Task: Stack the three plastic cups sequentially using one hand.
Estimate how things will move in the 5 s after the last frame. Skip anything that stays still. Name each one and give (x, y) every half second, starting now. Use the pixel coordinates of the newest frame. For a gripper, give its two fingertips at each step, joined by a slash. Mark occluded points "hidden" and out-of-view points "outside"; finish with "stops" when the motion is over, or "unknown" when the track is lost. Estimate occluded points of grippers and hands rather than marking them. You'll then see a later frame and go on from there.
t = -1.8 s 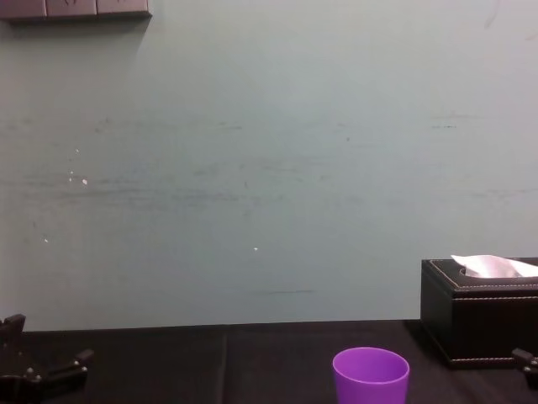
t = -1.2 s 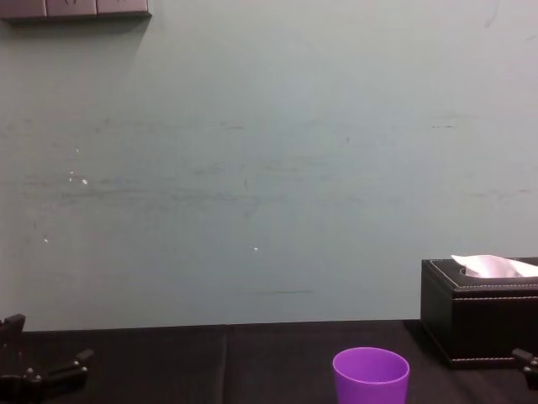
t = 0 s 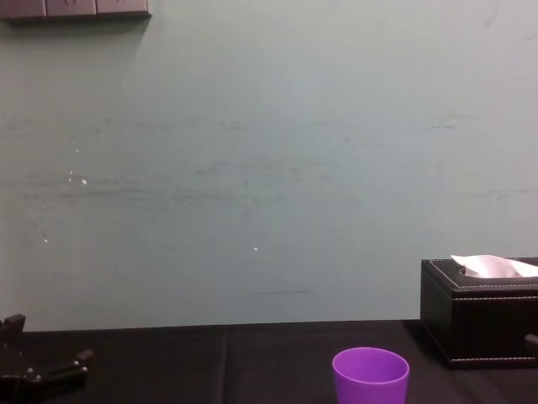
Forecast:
blue plastic cup: hidden hidden hidden hidden hidden hidden hidden hidden hidden (513, 402) (517, 381)
right gripper: (528, 342)/(536, 314) outside outside outside outside outside outside outside outside outside (508, 378)/(535, 351)

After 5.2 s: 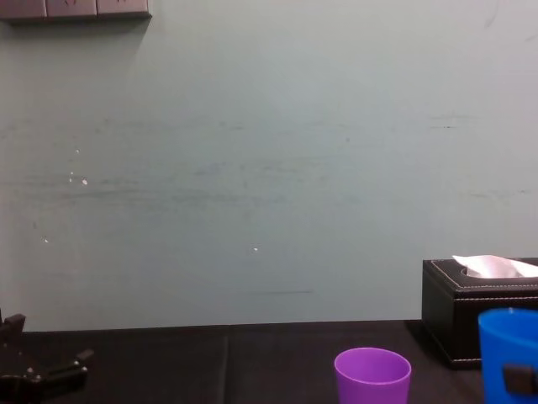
blue plastic cup: (519, 367) (479, 305) (420, 291) (389, 302) (378, 314) (373, 327) (373, 330) (373, 373) (373, 391) stops
right gripper: (508, 378)/(535, 351) (457, 301)/(487, 281) (398, 288)/(426, 269) (367, 299)/(393, 280) (356, 311)/(381, 292) (351, 324)/(377, 304) (350, 330)/(377, 309) (348, 331)/(389, 299) (374, 349)/(417, 308) (420, 379)/(456, 329) (455, 402)/(486, 366)

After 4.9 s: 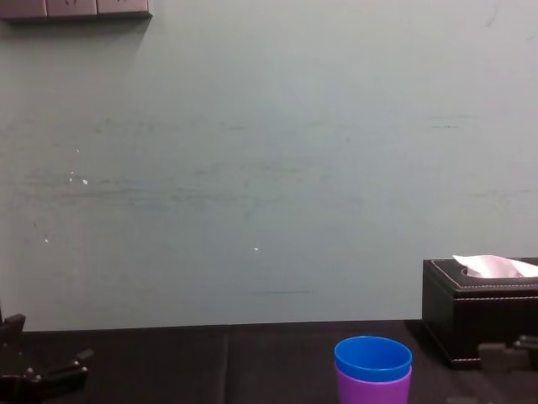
yellow-green plastic cup: hidden hidden hidden hidden hidden hidden hidden hidden hidden (399, 367) (398, 320)
right gripper: (451, 402)/(483, 356) (471, 402)/(496, 402) outside outside outside outside outside outside outside (380, 378)/(406, 355) (379, 335)/(403, 309)

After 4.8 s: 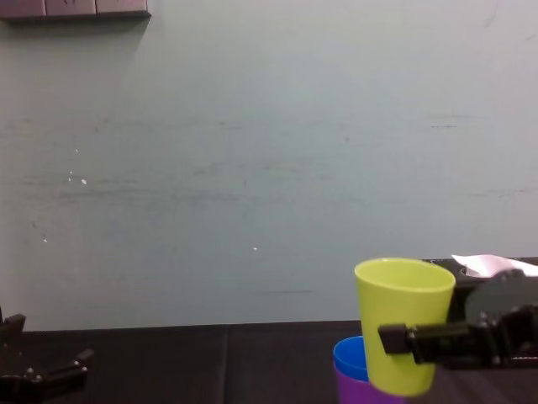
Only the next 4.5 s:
yellow-green plastic cup: (403, 323) (392, 315) (381, 308) (372, 304) (371, 315) (371, 342) (372, 378) stops
right gripper: (383, 339)/(408, 312) (373, 330)/(397, 305) (363, 321)/(386, 297) (354, 316)/(377, 293) (353, 328)/(376, 304) (351, 334)/(380, 304) (350, 338)/(388, 296) (357, 329)/(397, 290) (411, 310)/(457, 277) (470, 331)/(519, 299)

